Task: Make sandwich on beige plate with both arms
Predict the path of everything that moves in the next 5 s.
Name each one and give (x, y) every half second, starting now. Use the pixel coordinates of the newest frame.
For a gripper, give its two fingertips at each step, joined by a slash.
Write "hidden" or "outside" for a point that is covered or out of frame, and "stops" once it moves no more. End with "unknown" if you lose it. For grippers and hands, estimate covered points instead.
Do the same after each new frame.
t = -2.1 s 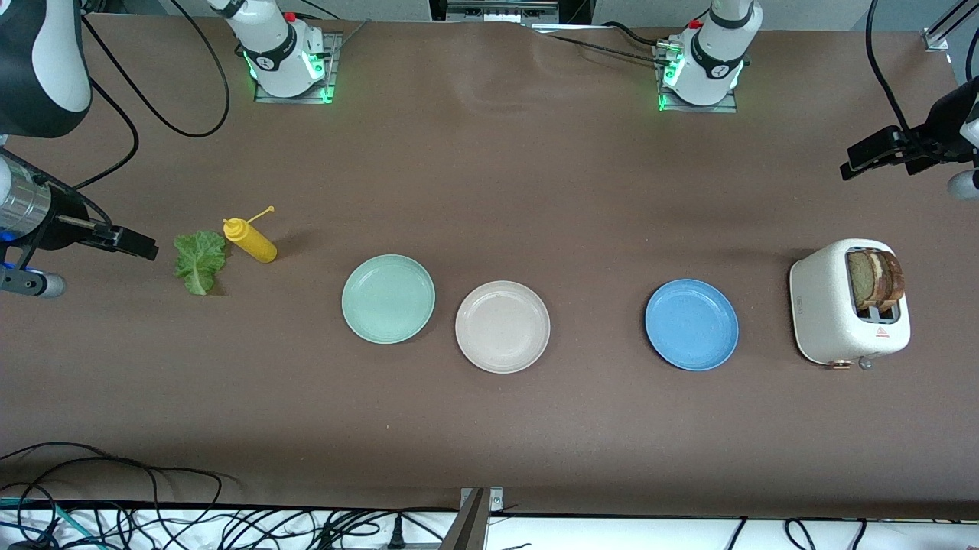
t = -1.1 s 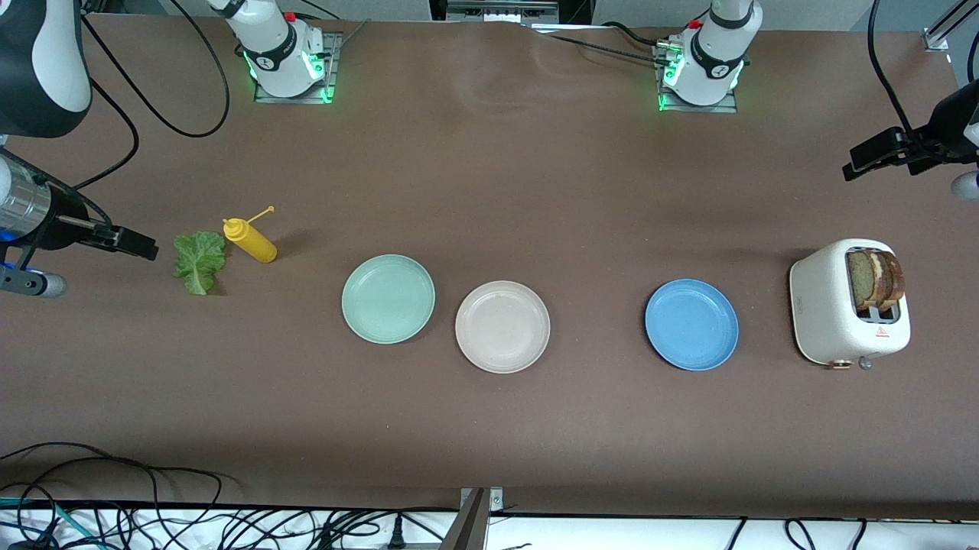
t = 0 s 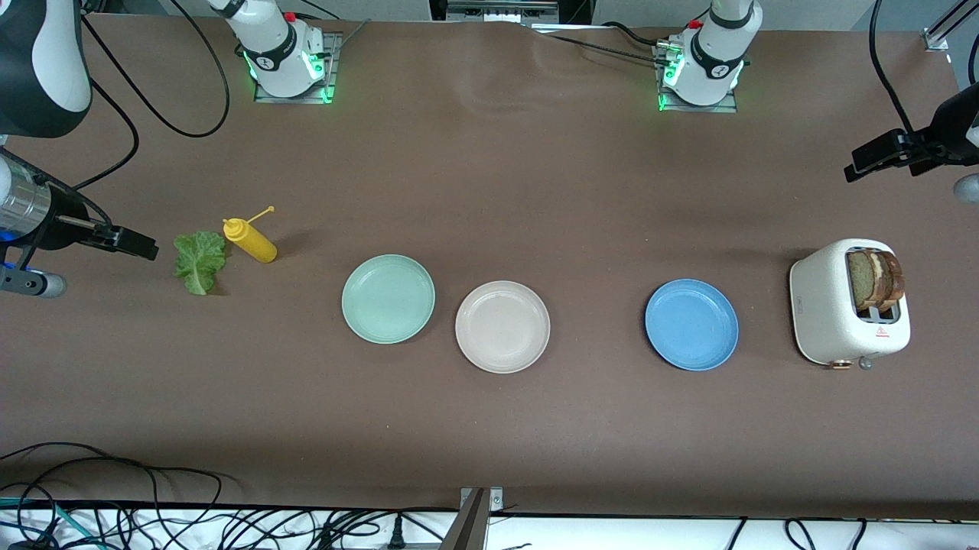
robot's left gripper: (849, 175)/(909, 170) (849, 175)/(909, 170) (849, 175)/(909, 170) (849, 175)/(909, 170) (847, 175)/(907, 170) (846, 175)/(906, 170) (846, 175)/(906, 170) (847, 175)/(907, 170) (850, 180)/(910, 175) (877, 218)/(935, 209) (870, 251)/(927, 243)

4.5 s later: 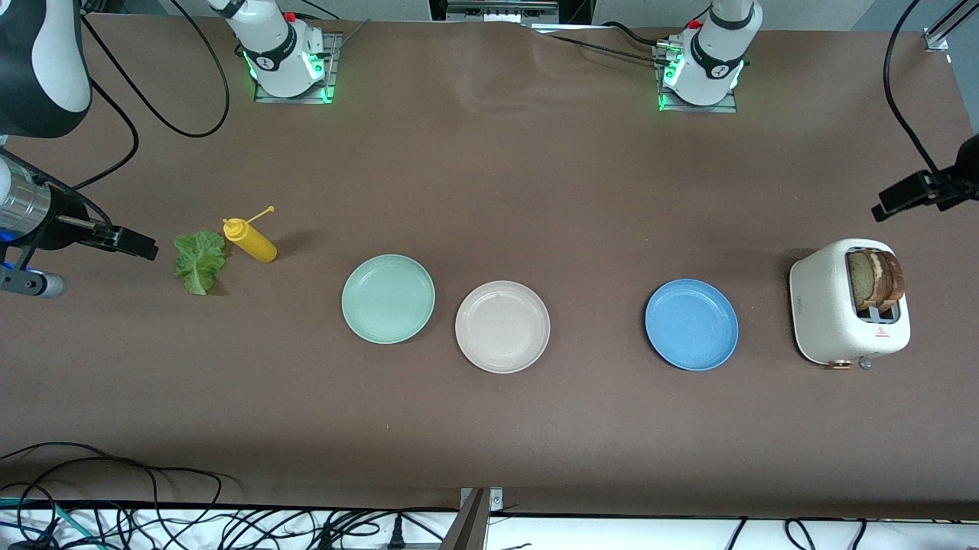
slice of brown bread: (864, 280) (864, 280) (864, 280) (864, 280) (864, 280) (864, 280) (874, 276) (894, 268) (822, 263) (737, 258) (662, 276)
robot's left gripper: (876, 214)/(935, 204) (869, 250)/(926, 241) (849, 264)/(902, 262) (839, 267)/(889, 268) (841, 267)/(888, 268) (853, 268)/(882, 270) (868, 270)/(874, 270) (908, 250)/(913, 251) (928, 206)/(934, 206) (777, 237)/(780, 239) (643, 268)/(645, 269)

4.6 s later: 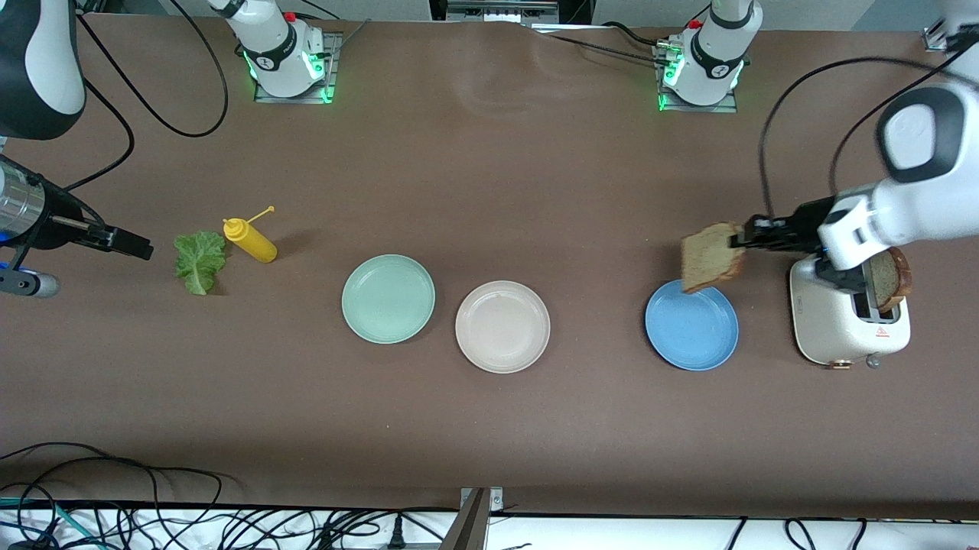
slice of brown bread: (711, 257) (641, 285) (570, 313) (512, 332) (497, 322) (496, 321) (504, 326) (512, 331) stops
robot's left gripper: (732, 242)/(735, 243) (617, 275)/(619, 276) (550, 318)/(552, 318) (528, 324)/(530, 324) (504, 308)/(507, 308) (512, 314)/(515, 314) (539, 335)/(555, 333) (584, 358)/(612, 354) (687, 346)/(725, 349) (825, 242)/(881, 249) (864, 182)/(926, 184)
robot's right gripper: (91, 240)/(147, 253) (90, 240)/(145, 253) (89, 238)/(143, 253) (115, 246)/(165, 261) (140, 256)/(184, 268) (158, 258)/(199, 267) (168, 255)/(207, 264) (176, 256)/(210, 262) (190, 258)/(200, 260) (187, 261)/(191, 262) (149, 255)/(153, 255)

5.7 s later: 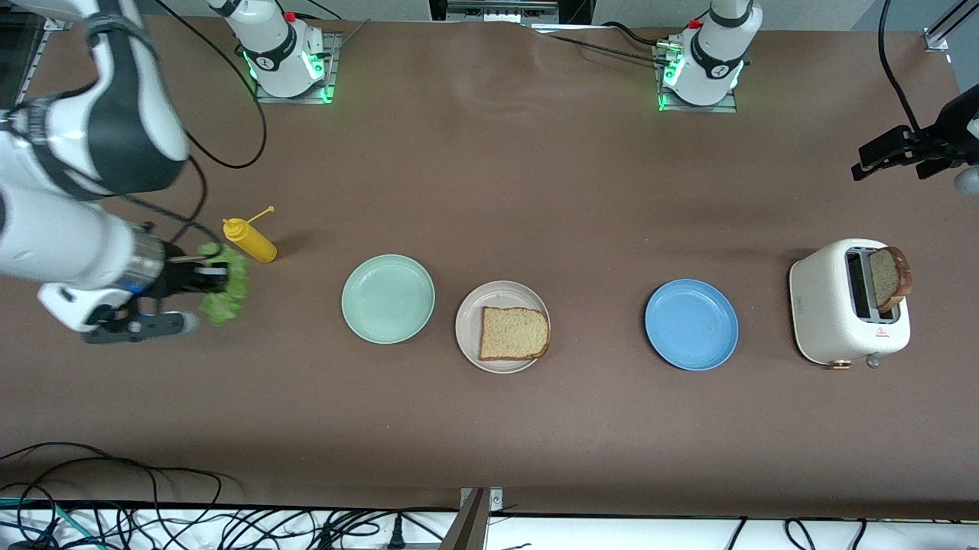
green lettuce leaf: (223, 283) (357, 302) (471, 317) (507, 315) (503, 318) (506, 319) (509, 321) (512, 323) (515, 322) stops
robot's right gripper: (214, 288)/(219, 288) (357, 313)/(362, 311) (470, 314)/(474, 312) (494, 318)/(497, 315) (495, 321)/(498, 318) (495, 328)/(504, 316) (489, 335)/(509, 308) (476, 350)/(499, 321) (481, 349)/(505, 321) stops

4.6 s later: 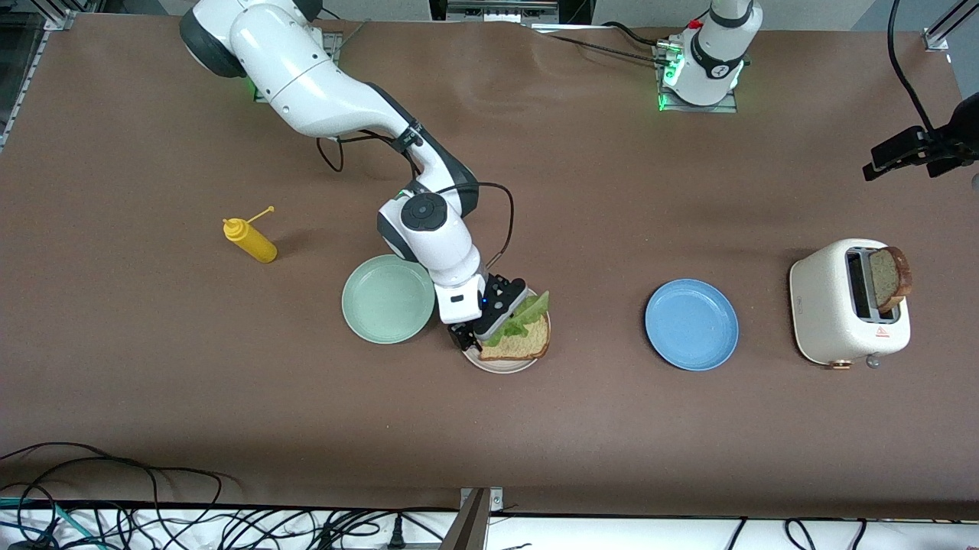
robot's right gripper: (479, 348)/(507, 316) (480, 338)/(511, 309) (483, 332)/(516, 305) (457, 336)/(494, 310) (312, 327)/(363, 307) (192, 284)/(250, 274) (145, 269)/(203, 259) (132, 271)/(187, 262) (123, 268)/(170, 259) (147, 267)/(183, 248) (173, 256)/(199, 222)

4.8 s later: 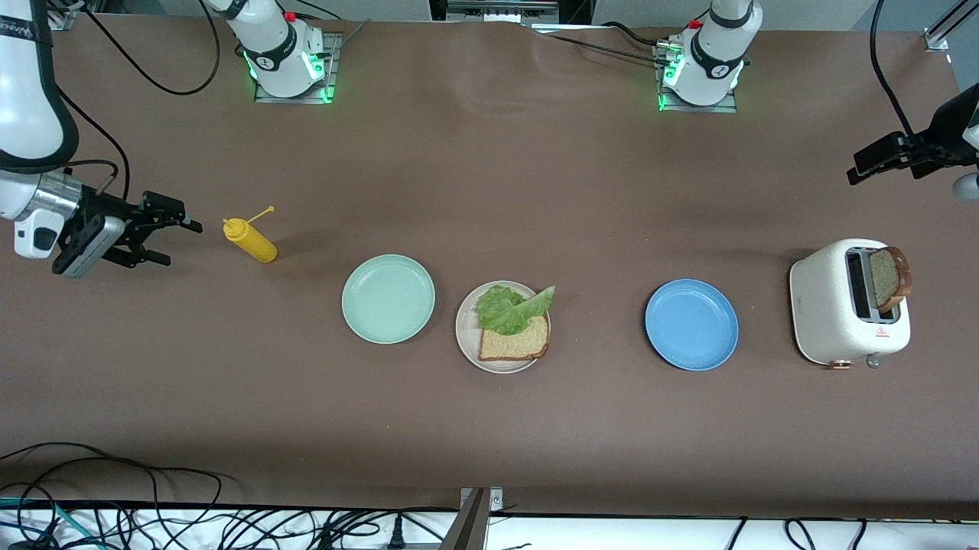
yellow mustard bottle: (251, 240) (251, 240) (254, 241) (257, 242) (259, 242) (260, 243) (263, 256) (281, 276) (324, 289) (369, 299) (404, 304)
robot's right gripper: (171, 260)/(200, 229) (179, 252)/(201, 215) (205, 262)/(224, 225) (240, 268)/(256, 231) (244, 268)/(259, 231) (263, 265)/(276, 232) (276, 267)/(282, 253) (295, 288)/(298, 279) (315, 301)/(318, 294) (361, 312)/(364, 305) (398, 312)/(400, 306)

